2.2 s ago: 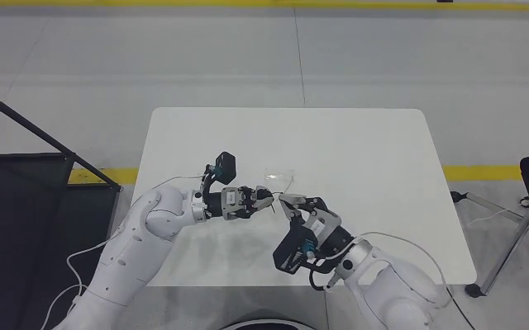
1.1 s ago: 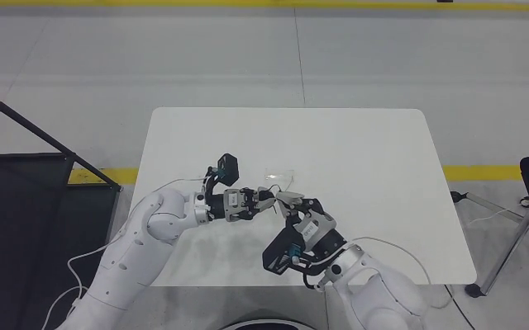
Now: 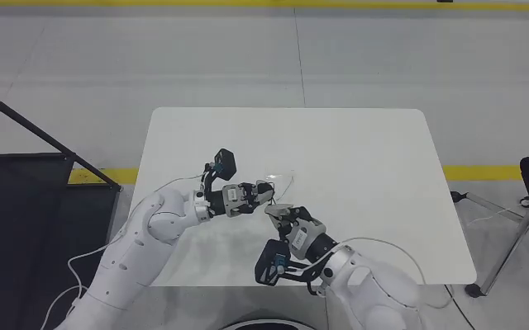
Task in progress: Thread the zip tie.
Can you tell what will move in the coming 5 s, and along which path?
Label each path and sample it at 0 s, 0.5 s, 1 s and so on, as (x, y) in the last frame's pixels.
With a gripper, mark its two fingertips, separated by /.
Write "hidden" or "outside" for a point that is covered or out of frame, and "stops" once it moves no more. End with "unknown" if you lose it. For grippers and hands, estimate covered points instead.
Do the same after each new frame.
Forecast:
black zip tie: (272, 192) (271, 195) (269, 197) (270, 191) (272, 184) (268, 184) (262, 187) (266, 181) stops
robot's left gripper: (275, 190)/(275, 191) (275, 190)/(275, 190) (275, 190)/(276, 191) (275, 190)/(275, 191) (269, 174)/(269, 174) stops
robot's right gripper: (267, 207)/(267, 206) (263, 214)/(263, 213) (261, 218)/(261, 218) (263, 211)/(263, 210) (275, 207)/(275, 206) (275, 206)/(275, 206) (266, 215)/(266, 215) (270, 210)/(270, 210) (267, 207)/(267, 207) stops

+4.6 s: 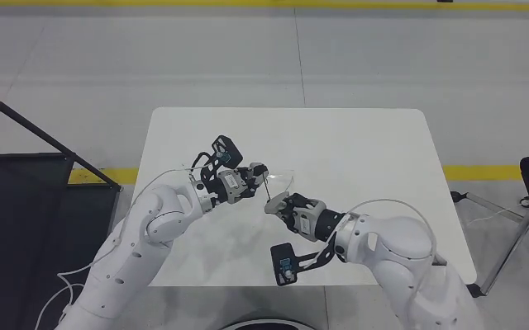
robot's right gripper: (267, 204)/(267, 203) (266, 203)/(266, 202) (266, 202)/(266, 201) (266, 201)/(265, 200) (266, 200)/(266, 200) (266, 199)/(266, 198) (266, 198)/(266, 198) (266, 194)/(266, 193) (268, 186)/(268, 185) (269, 181)/(269, 181) (268, 178)/(268, 178)

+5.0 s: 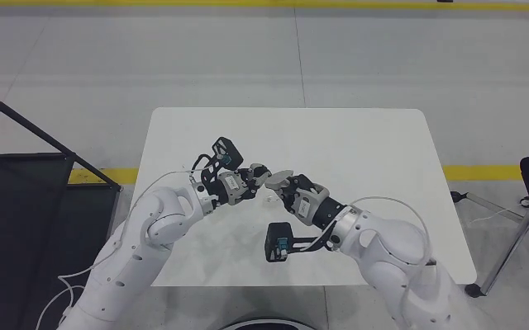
robot's right gripper: (268, 178)/(268, 178) (268, 181)/(268, 180) (265, 193)/(265, 193) (264, 190)/(264, 189) (270, 180)/(270, 180) (269, 193)/(269, 174) (268, 186)/(269, 171) (269, 184)/(270, 168) (268, 175)/(268, 174) stops

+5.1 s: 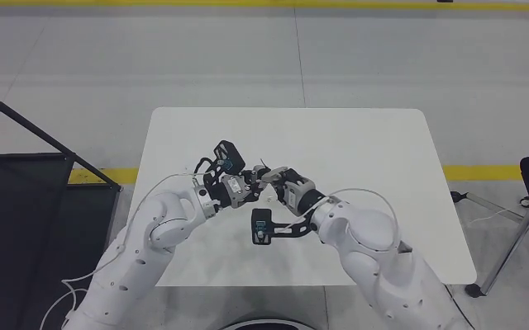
black zip tie: (268, 168) (261, 161) (256, 155) (256, 157) (258, 160) (258, 160) (258, 159) (258, 159) (260, 153) (258, 154) (256, 156)
robot's left gripper: (274, 173)/(274, 173) (265, 158)/(266, 159) (263, 153)/(263, 154) (263, 157)/(264, 157) (264, 159)/(264, 160) (264, 159)/(264, 159) (263, 158)/(264, 159) (263, 158)/(264, 159) (241, 145)/(269, 184) (238, 151)/(248, 180) (242, 157)/(232, 165)
robot's right gripper: (267, 173)/(267, 173) (269, 193)/(280, 154) (272, 212)/(293, 152) (264, 206)/(285, 151) (258, 187)/(271, 156) (260, 178)/(266, 162) (264, 168)/(264, 168) (264, 167)/(265, 167) (269, 163)/(269, 162) (269, 165)/(269, 165) (268, 168)/(268, 168)

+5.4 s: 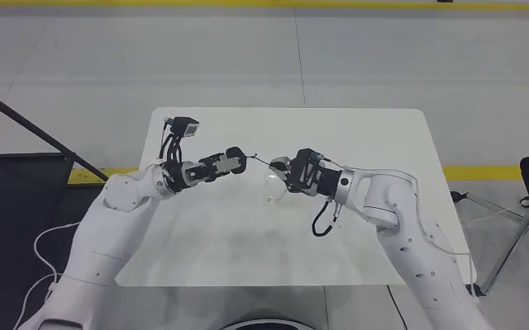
black zip tie: (255, 158) (257, 157) (260, 158) (260, 160) (260, 160) (260, 159) (271, 157) (281, 155) (282, 155) (306, 155) (322, 158)
robot's left gripper: (246, 156)/(238, 162) (245, 153)/(237, 157) (249, 155)/(242, 159) (251, 156)/(247, 158) (250, 157)/(250, 157) (250, 157)/(250, 158) (252, 158)/(252, 159) (252, 159)/(252, 159) (252, 156)/(250, 161) (229, 149)/(224, 165) (220, 146)/(222, 163)
robot's right gripper: (269, 166)/(269, 166) (270, 165)/(270, 165) (269, 168)/(269, 167) (268, 169)/(268, 168) (267, 170)/(267, 169) (276, 157)/(276, 157) (297, 151)/(297, 151) (309, 149)/(310, 149) (301, 158)/(301, 157) (330, 155)/(330, 155) (345, 164)/(346, 163)

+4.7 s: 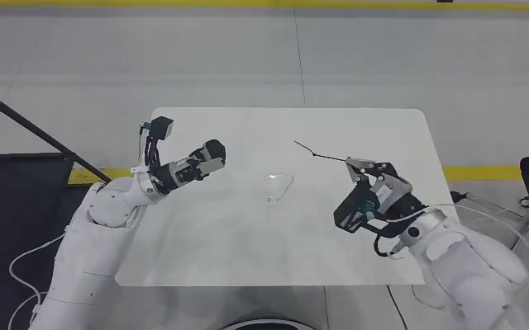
black zip tie: (322, 155) (322, 160) (312, 159) (303, 173) (282, 179) (282, 181) (278, 186) (276, 189) (274, 191) stops
robot's right gripper: (346, 159)/(346, 159) (345, 164)/(346, 163) (338, 160)/(338, 160) (312, 170)/(312, 170) (296, 177)/(295, 177) (295, 178)/(295, 177) (288, 180)/(288, 180) (284, 181)/(284, 181) (286, 184)/(278, 179) (286, 185)/(274, 179) (300, 190)/(277, 170)

